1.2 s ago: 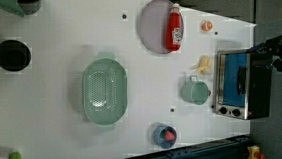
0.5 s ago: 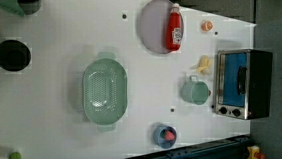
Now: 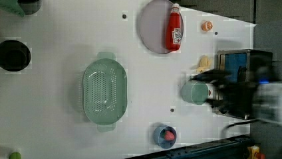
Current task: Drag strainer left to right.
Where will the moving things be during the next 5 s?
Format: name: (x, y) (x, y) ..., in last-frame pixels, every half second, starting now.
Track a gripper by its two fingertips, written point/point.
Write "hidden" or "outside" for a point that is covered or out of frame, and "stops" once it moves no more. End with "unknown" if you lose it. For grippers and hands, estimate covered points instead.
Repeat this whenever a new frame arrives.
green oval strainer: (105, 91) (105, 91) (105, 91) (105, 91) (109, 91) (116, 89) (127, 86) (144, 82) (158, 81) (170, 81) (176, 81)
black two-finger gripper: (191, 79)/(205, 101) (149, 81)/(160, 105) (122, 80)/(128, 104) (117, 75)/(120, 98) (114, 81)/(118, 102) (119, 81)/(122, 102) (131, 76)/(134, 96) (149, 73)/(150, 92) (162, 72)/(163, 91) (173, 71)/(174, 89) (179, 71)/(181, 89)

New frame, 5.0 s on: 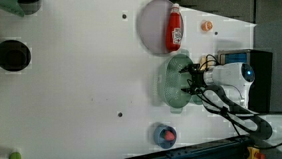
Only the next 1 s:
black two-finger gripper: (179, 72)/(181, 90) (189, 64)/(196, 81) (210, 54)/(223, 72)

